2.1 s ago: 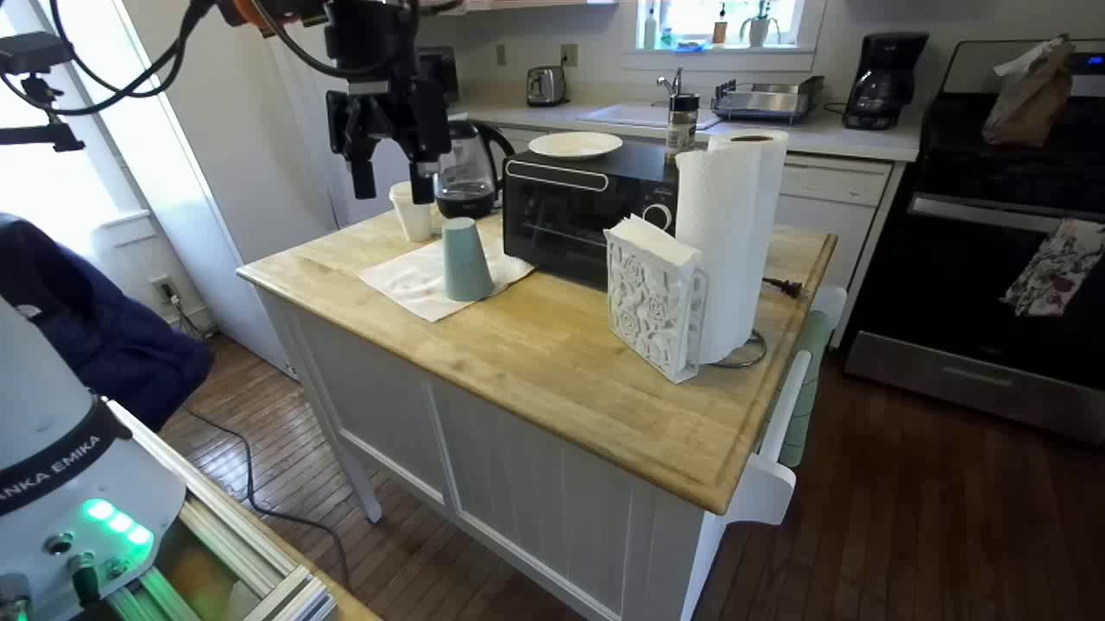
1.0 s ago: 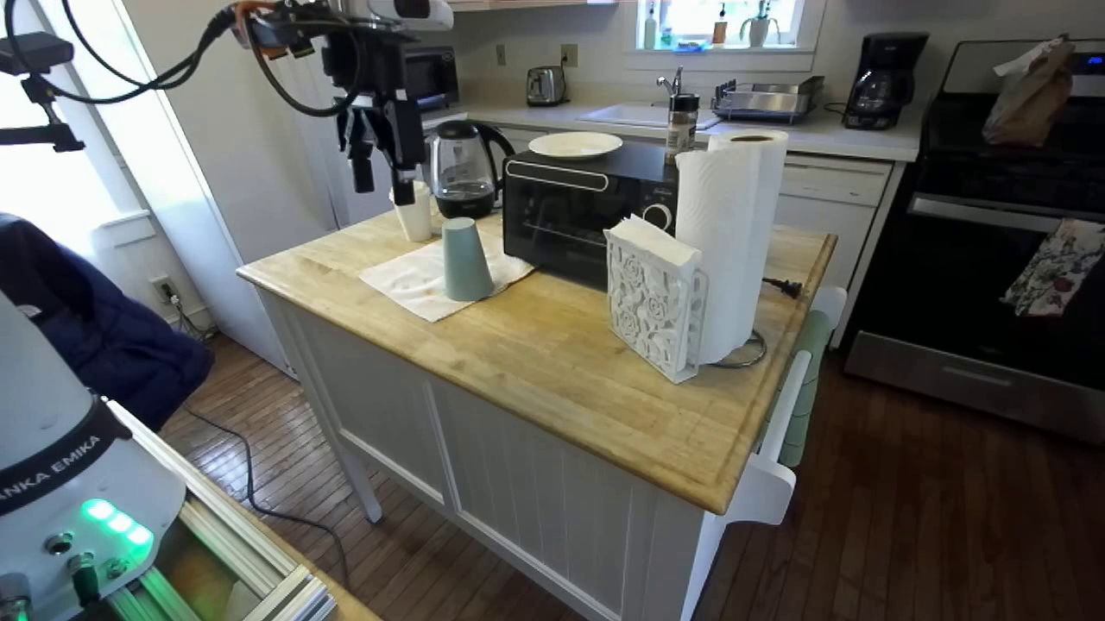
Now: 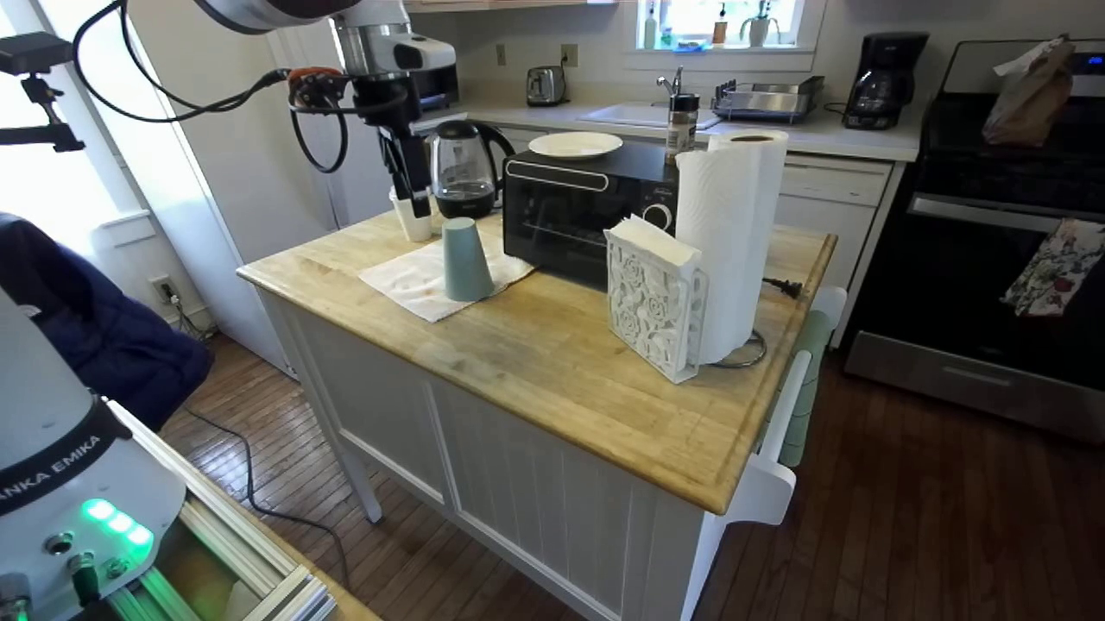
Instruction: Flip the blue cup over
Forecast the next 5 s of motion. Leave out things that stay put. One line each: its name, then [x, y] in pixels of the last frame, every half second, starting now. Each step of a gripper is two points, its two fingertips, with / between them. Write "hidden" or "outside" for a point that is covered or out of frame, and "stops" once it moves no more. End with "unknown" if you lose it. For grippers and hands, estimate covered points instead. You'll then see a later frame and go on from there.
gripper: [425, 215]/[408, 199] [433, 217]/[415, 202] [452, 223]/[435, 203] [459, 226]/[444, 204] [466, 232]/[453, 209] [468, 239]/[456, 216] [468, 248]/[458, 225] [467, 251]/[461, 234] [465, 235]/[465, 218] [476, 234]/[479, 220] [475, 239]/[481, 226]

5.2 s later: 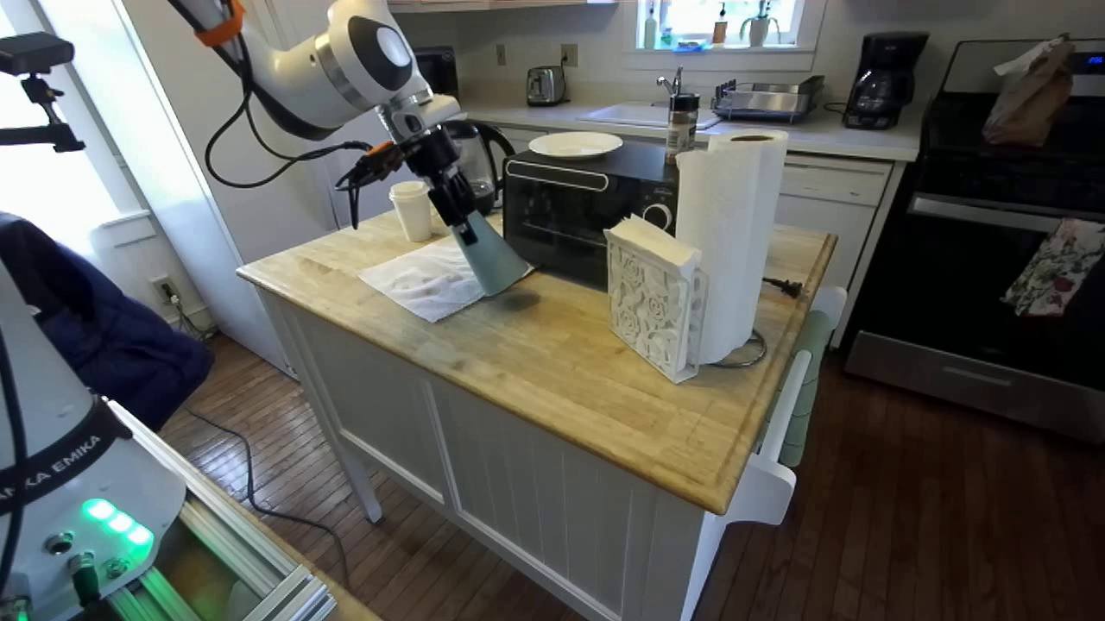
blue cup: [489, 255] [489, 258] [456, 274] [438, 283] [438, 284] [439, 283] [437, 283] [435, 283] [433, 281] [436, 276] [447, 256]
gripper: [473, 241]/[480, 228] [471, 246]/[477, 233] [461, 247]/[470, 232] [468, 245]/[475, 229] [488, 258]/[490, 240] [476, 283]/[480, 263] [447, 300]/[460, 276] [429, 307]/[450, 282] [425, 303]/[447, 284] [438, 293]/[446, 286] [455, 268]/[456, 267]

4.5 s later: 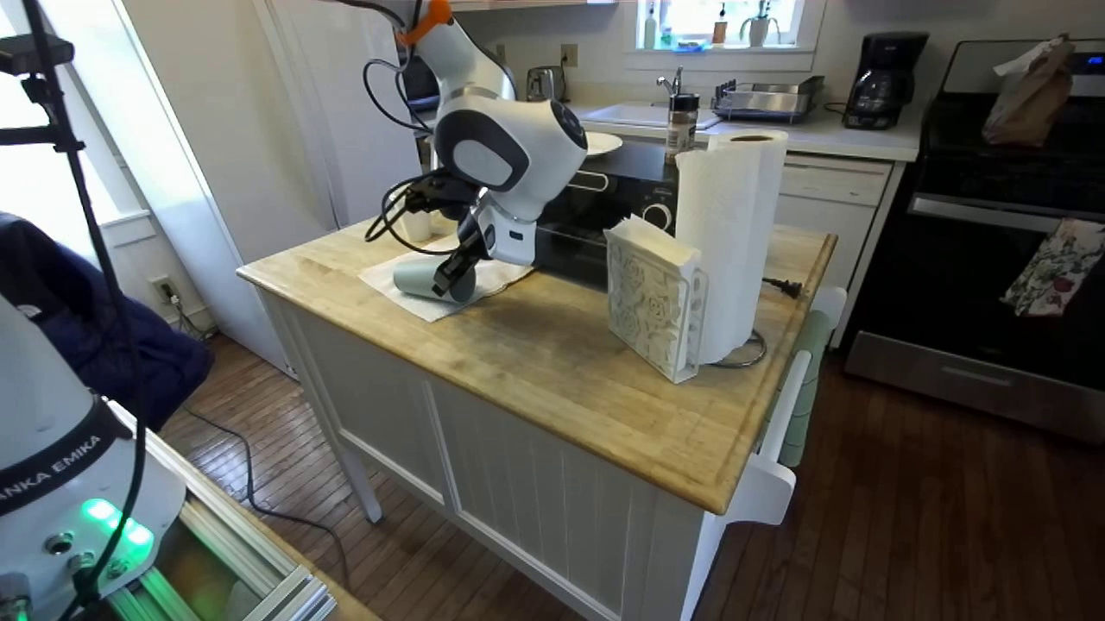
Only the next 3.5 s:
blue cup: [435, 278] [447, 258] [468, 249] [498, 255] [508, 260] [513, 264] stops
gripper: [437, 294]/[446, 287] [453, 270]/[454, 269] [476, 247]/[477, 246] [501, 245]/[502, 244] [512, 243]/[513, 242] [508, 249]/[510, 248] [498, 254]/[509, 243] [495, 234]/[518, 211]

